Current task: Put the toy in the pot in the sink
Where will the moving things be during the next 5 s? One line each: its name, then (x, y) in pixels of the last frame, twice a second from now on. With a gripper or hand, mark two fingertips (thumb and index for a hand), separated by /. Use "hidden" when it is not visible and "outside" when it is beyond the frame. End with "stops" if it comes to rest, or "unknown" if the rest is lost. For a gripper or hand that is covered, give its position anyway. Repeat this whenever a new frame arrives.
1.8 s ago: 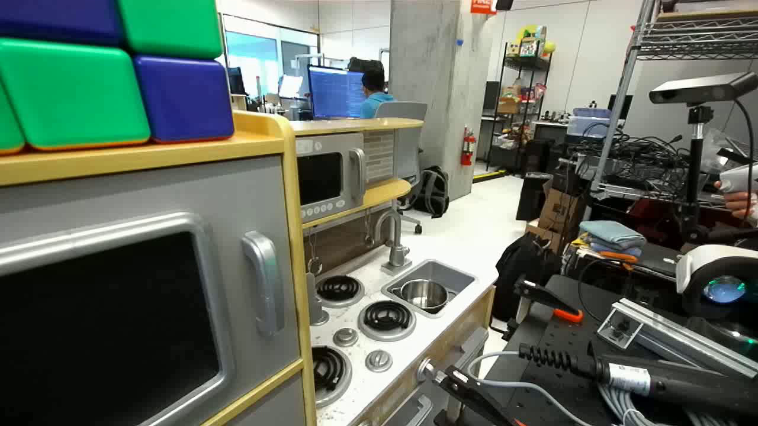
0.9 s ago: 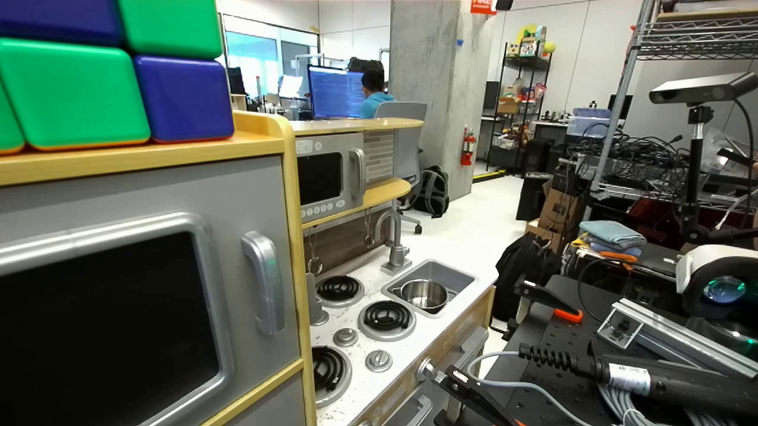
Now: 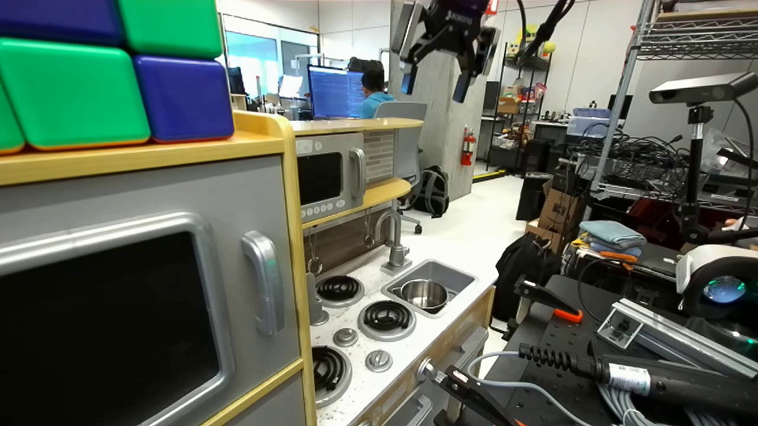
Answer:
operator's hand: outside outside outside (749, 174)/(756, 181) (750, 176)/(756, 184) (744, 171)/(755, 176) (739, 161)/(753, 159) (734, 157)/(748, 166) (730, 159)/(750, 160) (744, 172)/(756, 176) outside
gripper: (457, 100)/(410, 94) (442, 157)/(399, 159) (447, 200)/(408, 212) (435, 220)/(399, 237) (430, 226)/(391, 239) (421, 228)/(383, 233) (415, 231)/(379, 237) (391, 253)/(356, 262) (416, 267)/(386, 278) (419, 270)/(389, 282) (426, 275)/(413, 296)

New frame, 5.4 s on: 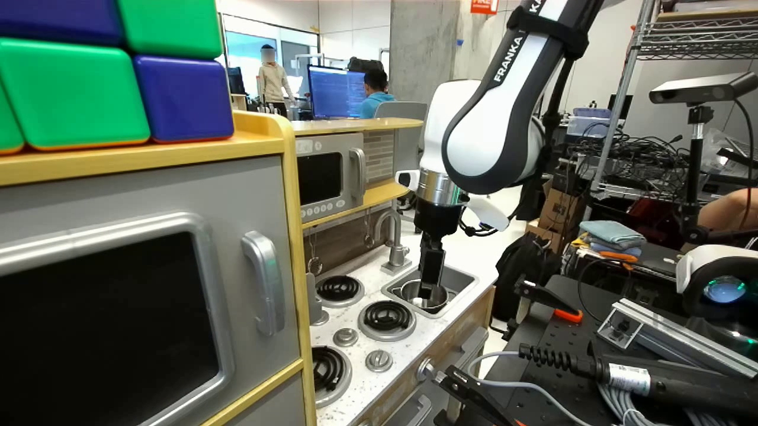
small brown plush toy: hidden hidden hidden hidden hidden hidden hidden (329, 253) (367, 252) (420, 253) (430, 293)
operator's hand: outside outside outside outside outside outside (721, 169)/(726, 191) outside outside (704, 212)/(699, 220) (713, 199)/(705, 205)
gripper: (424, 272)/(424, 296) (384, 308)/(382, 336) (361, 320)/(358, 347) (349, 335)/(344, 361) (341, 355)/(336, 382) (319, 385)/(315, 402) (299, 376)/(299, 376) (320, 283)/(320, 283) (373, 243)/(372, 243) (420, 251)/(419, 251) (444, 263)/(434, 266)

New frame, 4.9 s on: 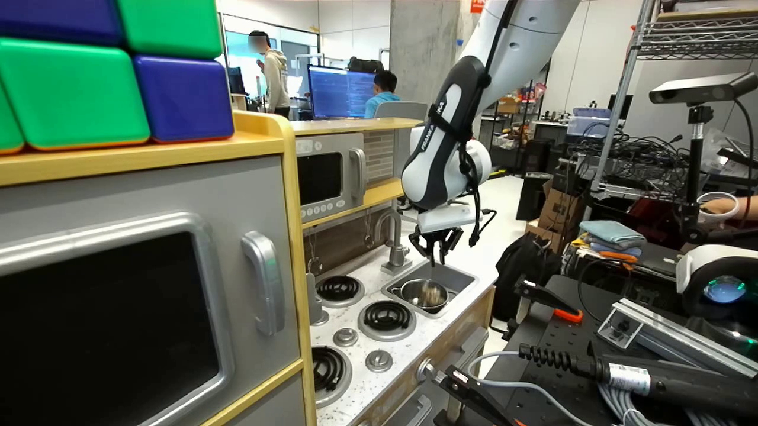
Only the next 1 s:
operator's hand: (711, 204)/(702, 208) (727, 173)/(719, 182) outside
gripper: (442, 262)/(435, 264) (449, 254)/(423, 260) (460, 231)/(425, 237)

